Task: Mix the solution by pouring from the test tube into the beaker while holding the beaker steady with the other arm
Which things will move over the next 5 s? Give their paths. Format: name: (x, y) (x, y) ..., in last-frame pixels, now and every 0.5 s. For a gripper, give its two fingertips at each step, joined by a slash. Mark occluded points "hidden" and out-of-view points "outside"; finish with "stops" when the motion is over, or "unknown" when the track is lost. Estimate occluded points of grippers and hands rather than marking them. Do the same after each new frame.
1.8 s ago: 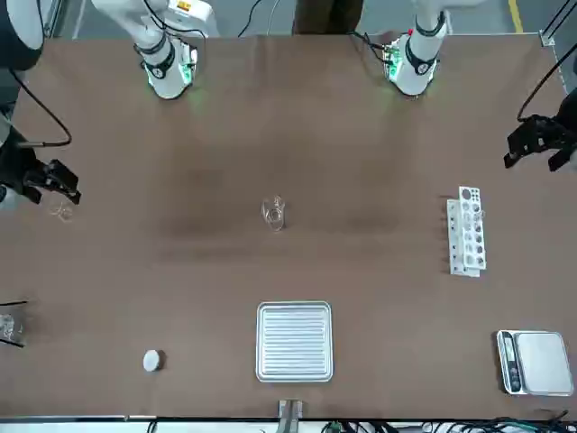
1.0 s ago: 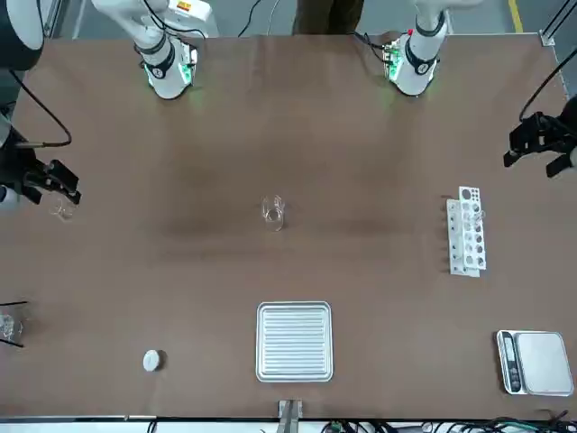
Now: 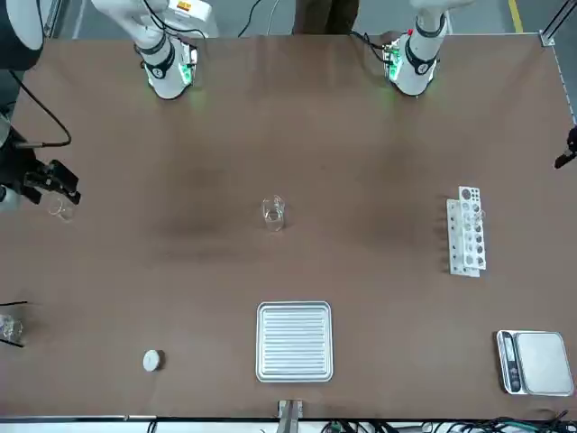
left gripper: (78, 201)/(39, 201) (77, 203)/(37, 202) (76, 204)/(35, 203) (74, 205)/(33, 204) (75, 204)/(35, 203) (95, 211)/(62, 220) (126, 223)/(106, 248) (163, 234)/(152, 270) (197, 235)/(192, 274) (220, 227)/(218, 265) (235, 216)/(232, 253)
right gripper: (556, 166)/(575, 198) (549, 175)/(565, 214) (541, 185)/(553, 230) (517, 195)/(521, 239) (497, 197)/(499, 236) (485, 201)/(486, 237) (477, 205)/(478, 240) (469, 208)/(469, 238) (467, 209)/(467, 234) stops

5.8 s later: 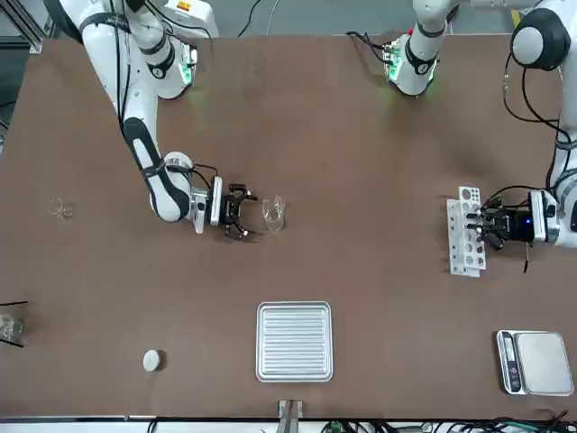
clear glass test tube: (472, 221) (472, 221) (475, 220) (479, 220) (484, 219) (484, 220) (474, 223) (452, 227) (423, 235) (393, 238) (361, 239)
left gripper: (258, 198)/(255, 234) (263, 199)/(260, 234) (269, 200)/(265, 234) (274, 200)/(270, 234) (279, 200)/(273, 233) stops
right gripper: (466, 216)/(466, 226) (467, 216)/(467, 226) (470, 214)/(471, 225) (474, 212)/(475, 222) (481, 209)/(481, 220) (482, 209)/(482, 220) (472, 212)/(471, 224) (448, 216)/(446, 227) (419, 225)/(416, 236) (389, 230)/(387, 241) (354, 232)/(353, 243)

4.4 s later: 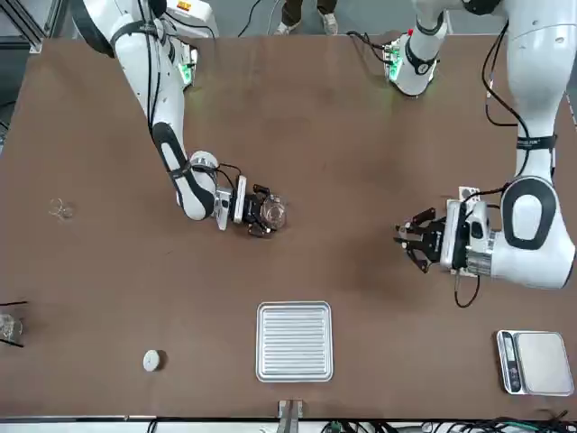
clear glass test tube: (400, 237) (367, 240) (341, 236) (323, 232) (314, 223) (307, 215) stops
right gripper: (396, 228)/(394, 240) (361, 232)/(360, 244) (333, 229)/(332, 241) (314, 226)/(314, 236) (303, 216)/(302, 227) (295, 209)/(295, 220) (294, 209)/(294, 220) (291, 208)/(291, 219) stops

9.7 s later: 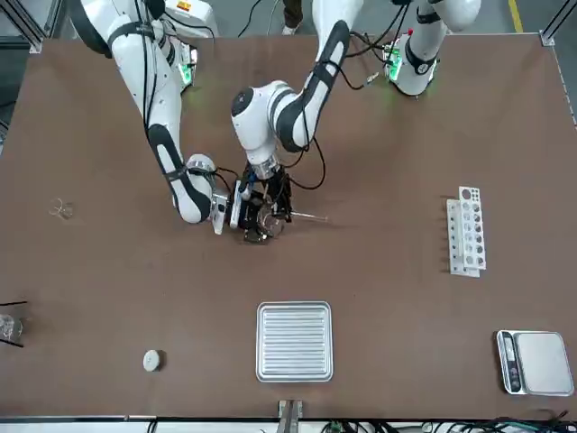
clear glass test tube: (303, 216) (307, 215) (310, 215) (341, 228) (386, 231) (429, 217) (466, 206) (495, 198) (493, 205) (490, 217) (487, 221)
right gripper: (287, 208)/(286, 219) (289, 209)/(289, 220) (292, 209)/(292, 221) (325, 221)/(324, 234) (376, 223)/(375, 236) (423, 204)/(422, 218) (464, 189)/(463, 201) (499, 178)/(497, 189) (495, 188)/(494, 200) (490, 203)/(489, 214) (486, 209)/(485, 220)

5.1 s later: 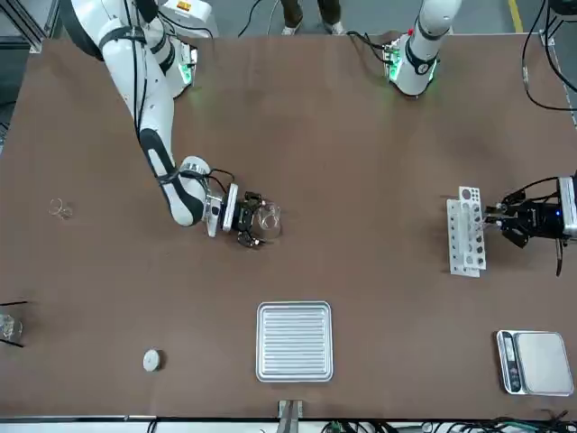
clear glass test tube: (486, 222) (484, 219) (483, 215) (482, 214) (478, 216) (474, 219) stops
left gripper: (271, 204)/(267, 243) (269, 205)/(264, 243) (268, 207)/(261, 244) (265, 209)/(258, 246) (262, 212)/(255, 247) (257, 214)/(251, 248) (242, 217)/(236, 252) (213, 223)/(204, 260) (195, 238)/(187, 277) (176, 265)/(160, 303) (169, 281)/(143, 311)
right gripper: (485, 209)/(484, 220) (484, 206)/(483, 216) (482, 202)/(481, 213) (481, 201)/(480, 212) (477, 204)/(476, 214) (472, 208)/(472, 218) (469, 212)/(469, 221) (468, 214)/(468, 223) (467, 214)/(467, 224) (468, 213)/(468, 226) (477, 205)/(476, 236)

